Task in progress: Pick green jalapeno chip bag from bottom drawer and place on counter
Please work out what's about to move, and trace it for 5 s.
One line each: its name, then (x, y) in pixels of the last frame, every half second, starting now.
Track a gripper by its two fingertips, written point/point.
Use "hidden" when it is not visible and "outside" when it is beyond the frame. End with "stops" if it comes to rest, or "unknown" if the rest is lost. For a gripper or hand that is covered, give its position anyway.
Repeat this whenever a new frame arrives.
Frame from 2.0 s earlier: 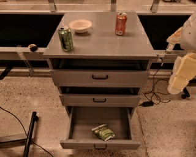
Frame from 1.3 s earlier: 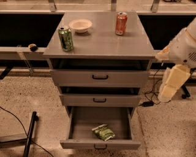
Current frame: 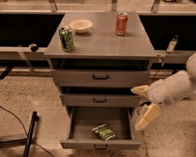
robot gripper: (131, 90)/(137, 128) (124, 99)/(126, 136) (123, 100)/(122, 134) (120, 105)/(116, 134) (116, 110)/(110, 135) (115, 112)/(107, 133) (120, 108)/(109, 128) (117, 116)/(108, 131) (114, 123)/(107, 133) (112, 127)/(106, 136) (110, 129)/(106, 136)

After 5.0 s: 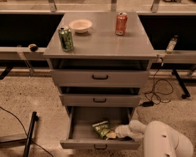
green jalapeno chip bag: (103, 130) (104, 127) (108, 120) (105, 117) (104, 116) (105, 108) (108, 93) (112, 70) (118, 53) (122, 41) (121, 35)
robot gripper: (110, 129)/(106, 136) (110, 128)/(107, 133) (113, 122)/(111, 126) (113, 120)/(111, 125) (112, 119)/(110, 125) (113, 111)/(112, 117) (117, 97)/(116, 103) (123, 72)/(122, 79) (130, 53)/(128, 60) (131, 41)/(128, 47) (129, 36)/(124, 40)

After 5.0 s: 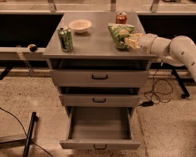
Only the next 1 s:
robot gripper: (129, 36)/(124, 40) (130, 34)/(123, 41) (133, 31)/(119, 45)

